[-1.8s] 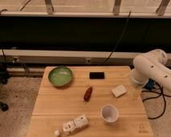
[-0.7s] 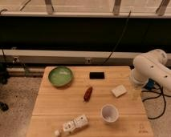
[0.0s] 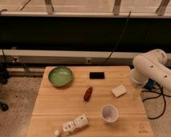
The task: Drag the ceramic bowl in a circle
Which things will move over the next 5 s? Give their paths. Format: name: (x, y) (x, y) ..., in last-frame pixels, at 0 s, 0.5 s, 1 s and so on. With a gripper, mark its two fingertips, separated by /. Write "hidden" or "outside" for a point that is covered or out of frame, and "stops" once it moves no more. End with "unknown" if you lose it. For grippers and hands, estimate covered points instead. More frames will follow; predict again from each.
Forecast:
robot's right gripper: (133, 98)/(127, 79) (127, 94)/(121, 76) (121, 92)/(115, 74) (119, 90)/(113, 72) (115, 88)/(109, 71) (111, 87)/(104, 70) (107, 86)/(100, 69) (102, 85)/(95, 69) (100, 85)/(92, 69) (96, 85)/(88, 69) (91, 85)/(83, 69)

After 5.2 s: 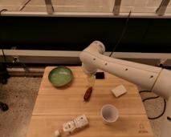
robot's right gripper: (91, 85)/(83, 69) (85, 84)/(77, 69) (83, 84)/(74, 69) (78, 83)/(69, 70) (74, 84)/(64, 71) (73, 84)/(62, 72) (73, 85)/(62, 73) (73, 85)/(62, 74) (73, 86)/(62, 75) (74, 86)/(63, 76) (75, 87)/(64, 76)

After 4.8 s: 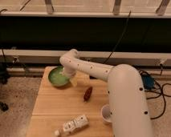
green ceramic bowl: (61, 77) (61, 77) (61, 77) (61, 77) (63, 77) (65, 77) (68, 78) (68, 81) (67, 83) (65, 85) (63, 87)
robot's right gripper: (74, 86)/(64, 76) (75, 87)/(65, 77) (76, 87)/(66, 77) (77, 88)/(67, 78) (76, 87)/(69, 80) (75, 85)/(73, 83) (76, 86)/(75, 86) (76, 88)/(75, 88) (76, 92)/(75, 91) (76, 94)/(75, 93) (72, 95)/(71, 94)

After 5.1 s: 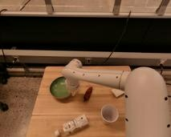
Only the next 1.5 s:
green ceramic bowl: (62, 88) (60, 87) (59, 85) (60, 84)
robot's right gripper: (72, 95)/(71, 94) (70, 94)/(69, 93) (70, 92)/(69, 92) (70, 91)/(69, 90)

